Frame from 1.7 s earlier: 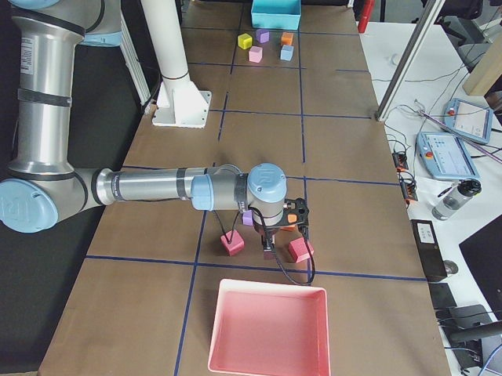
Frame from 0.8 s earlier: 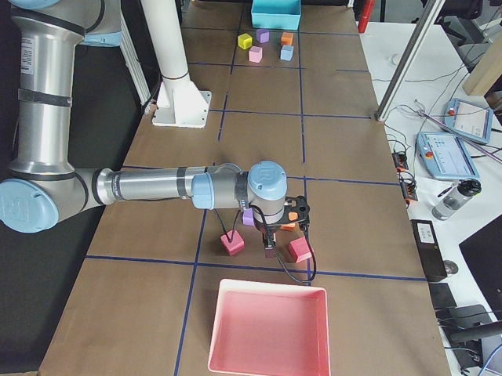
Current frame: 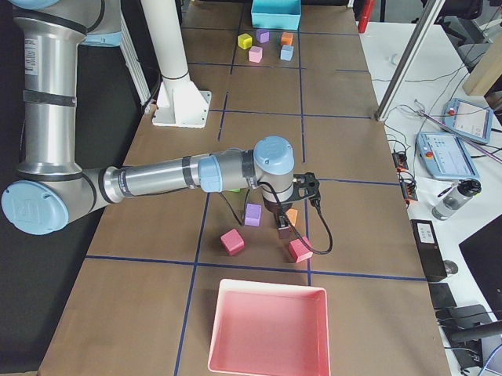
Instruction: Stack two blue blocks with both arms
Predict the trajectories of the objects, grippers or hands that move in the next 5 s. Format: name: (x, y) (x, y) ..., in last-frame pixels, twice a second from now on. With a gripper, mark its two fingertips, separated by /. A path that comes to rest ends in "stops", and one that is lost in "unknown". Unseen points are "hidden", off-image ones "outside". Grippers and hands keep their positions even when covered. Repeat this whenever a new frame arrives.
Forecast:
light blue block: hidden (275, 184) (275, 184) (275, 184) (275, 184) (275, 184) (275, 184) (280, 164) (285, 141) (281, 123) (276, 104)
robot's right gripper: (279, 207)/(284, 234) (287, 187)/(296, 212) (290, 158)/(295, 179) (280, 159)/(286, 177) (274, 168)/(280, 185) (272, 174)/(278, 190) (273, 177)/(278, 192) (276, 172)/(279, 183) (284, 140)/(287, 150) (282, 113)/(283, 122) (277, 102)/(276, 110)

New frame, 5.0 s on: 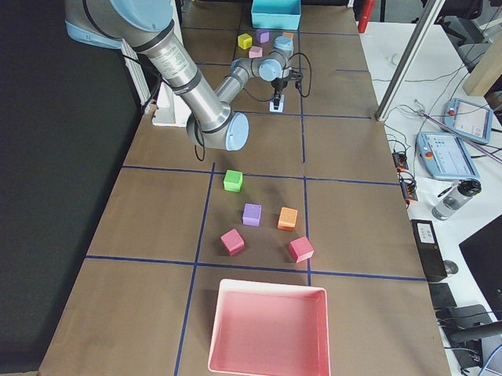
robot's left gripper: outside outside outside outside outside (284, 3)/(280, 9) (286, 27)/(282, 34) (290, 40)/(286, 47) (290, 42)/(286, 49) (290, 43)/(286, 51) (287, 47)/(283, 55)
robot's right gripper: (277, 102)/(276, 109) (278, 104)/(276, 111) (278, 104)/(276, 111) (278, 103)/(276, 114) (282, 96)/(280, 108) (289, 90)/(287, 103) (293, 99)/(293, 113) (296, 109)/(298, 125) (299, 115)/(302, 132) stops

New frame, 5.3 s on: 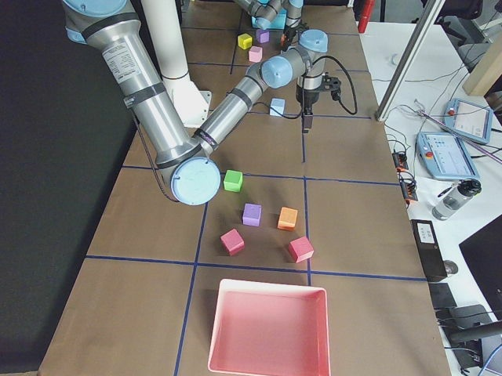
light blue block: hidden hidden hidden (287, 53) (282, 68) (279, 78) (278, 86) (278, 93) (279, 95) stops
robot's left gripper: (287, 48)/(283, 56) (287, 50)/(284, 56) (286, 44)/(284, 49) (286, 50)/(285, 55) (279, 64)/(278, 70) (279, 78)/(278, 85) (277, 87)/(276, 94) (278, 89)/(276, 96) stops
robot's right gripper: (303, 116)/(305, 132) (304, 115)/(306, 132) (303, 117)/(305, 134) (300, 140)/(307, 159) (293, 169)/(300, 190) (288, 180)/(294, 203) stops

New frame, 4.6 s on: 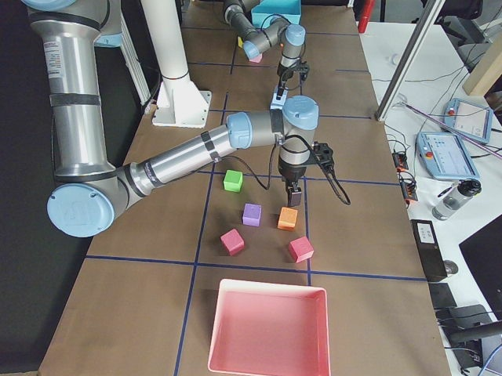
robot's left gripper: (279, 92)/(278, 99) (279, 92)/(278, 99) (280, 91)/(278, 100) (281, 89)/(278, 100) (283, 81)/(281, 92) (282, 55)/(279, 65) (288, 23)/(284, 32) outside/(286, 4) outside outside outside
robot's right gripper: (286, 182)/(291, 205) (286, 182)/(292, 205) (286, 182)/(292, 205) (287, 182)/(292, 205) (287, 182)/(292, 206) (287, 194)/(291, 219) (280, 225)/(285, 253) (272, 235)/(274, 264) stops

